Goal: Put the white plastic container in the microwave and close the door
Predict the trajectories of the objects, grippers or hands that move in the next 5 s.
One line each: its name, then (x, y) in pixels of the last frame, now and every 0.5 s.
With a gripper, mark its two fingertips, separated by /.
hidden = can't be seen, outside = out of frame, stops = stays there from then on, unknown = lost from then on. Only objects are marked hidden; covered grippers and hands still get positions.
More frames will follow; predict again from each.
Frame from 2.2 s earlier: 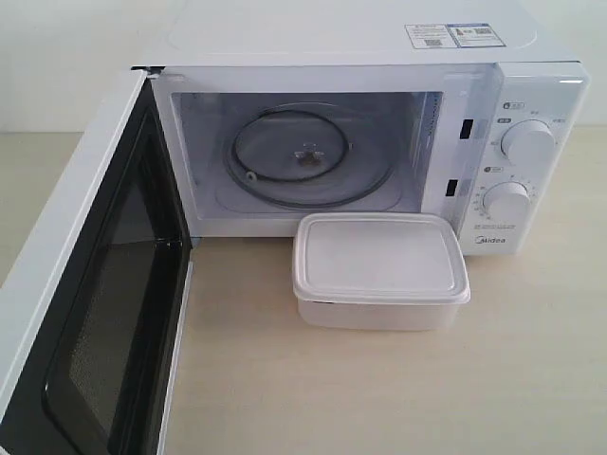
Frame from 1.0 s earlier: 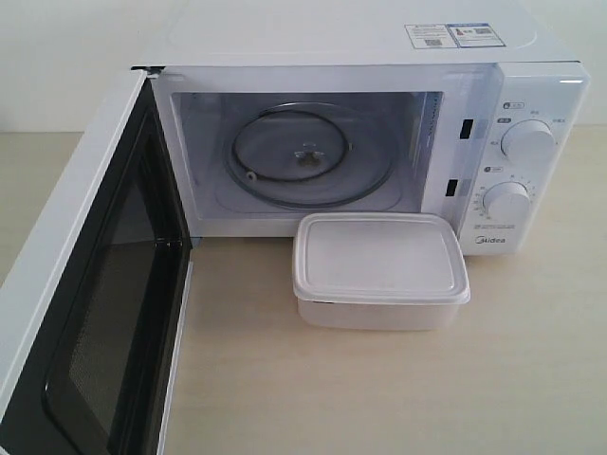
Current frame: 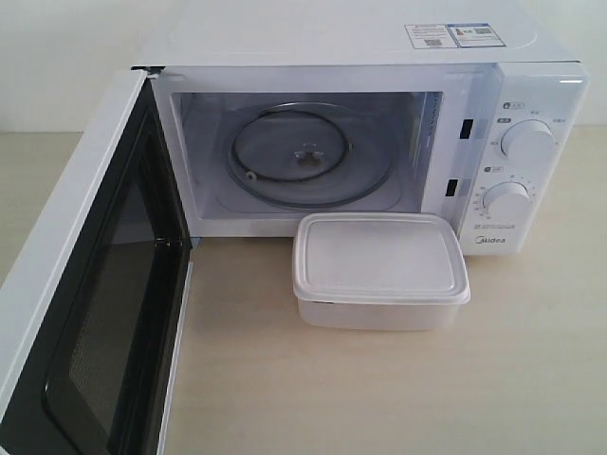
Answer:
white plastic container: (380, 271) (380, 271) (380, 271) (380, 271) (380, 271) (380, 271) (380, 271) (380, 270) (379, 269) (371, 271) (357, 276)
robot's right gripper: outside outside outside (424, 151)/(424, 151) (368, 288)/(368, 288) (364, 295)/(365, 310) (374, 293)/(370, 337) (383, 274)/(377, 315) (379, 284)/(377, 310) (363, 293)/(362, 301) (355, 304)/(355, 312)

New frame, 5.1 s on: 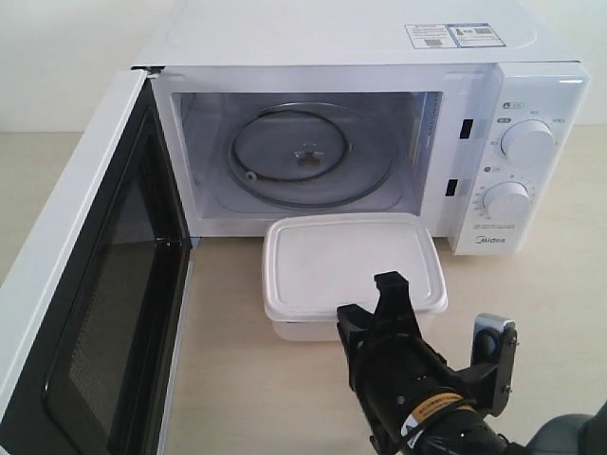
white plastic container: (355, 277) (330, 242) (306, 206) (298, 180) (301, 159) (303, 152) (303, 162) (303, 165) (303, 165) (303, 159) (305, 154)
robot's right gripper: (346, 310)/(346, 318) (316, 320)/(317, 328) (295, 261)/(296, 269) (299, 230)/(300, 238) (296, 181)/(297, 189) (294, 151)/(295, 158) (290, 137)/(296, 180) (302, 205)/(310, 210) (310, 197)/(310, 196) (314, 186)/(314, 186) (304, 170)/(304, 170)

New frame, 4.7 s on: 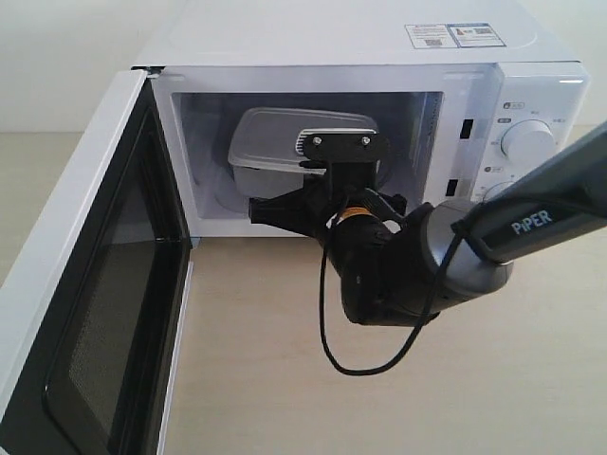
robot's right gripper: (307, 181)/(307, 181) (306, 173)/(306, 173) (311, 200)/(312, 200) (345, 245)/(346, 245) (361, 270)/(362, 270) (402, 217)/(402, 217) (409, 236)/(409, 236) (411, 244)/(412, 244) (414, 250)/(414, 250) stops

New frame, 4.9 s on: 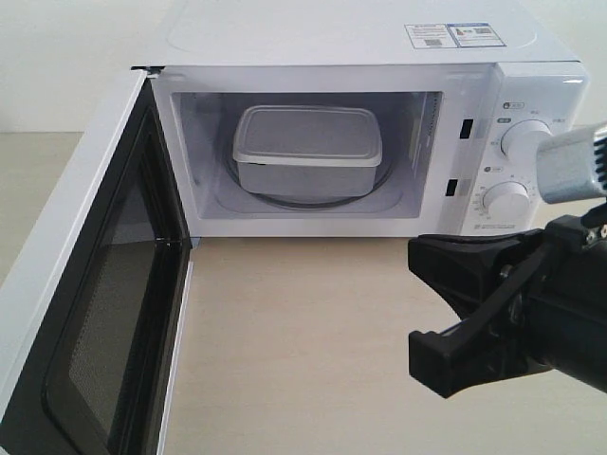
robot's right gripper: (416, 249)/(416, 248) (429, 233)/(430, 233) outside outside outside outside outside stops

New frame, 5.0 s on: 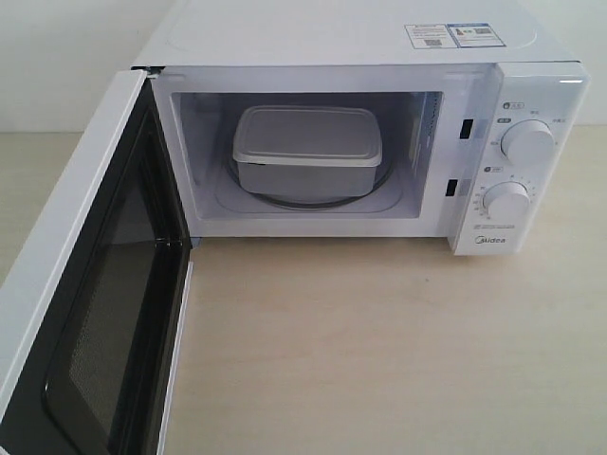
microwave door: (95, 289) (95, 289) (95, 289) (128, 289) (183, 289) (256, 276) (312, 228) (321, 214) (322, 213) (322, 213) (317, 171)
robot's left gripper: outside outside outside (30, 214)/(32, 216) (79, 192)/(81, 193) (191, 201)/(194, 203) (231, 166)/(233, 168) (231, 169)/(233, 171) (229, 150)/(232, 152) (229, 132)/(232, 134) (229, 77)/(233, 78)

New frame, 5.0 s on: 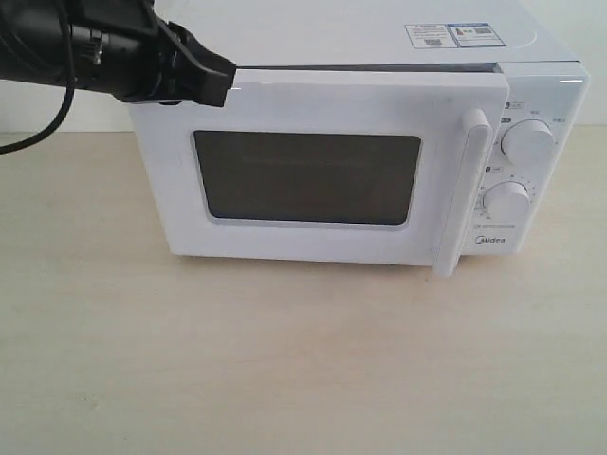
robot's left gripper: (233, 74)/(236, 75) (233, 17)/(237, 18) outside outside stops
robot's right gripper: outside outside outside outside outside (457, 163)/(457, 163) (403, 153)/(403, 153) (407, 125)/(407, 125) (391, 113)/(391, 113) (408, 95)/(408, 95) (496, 34)/(497, 34)

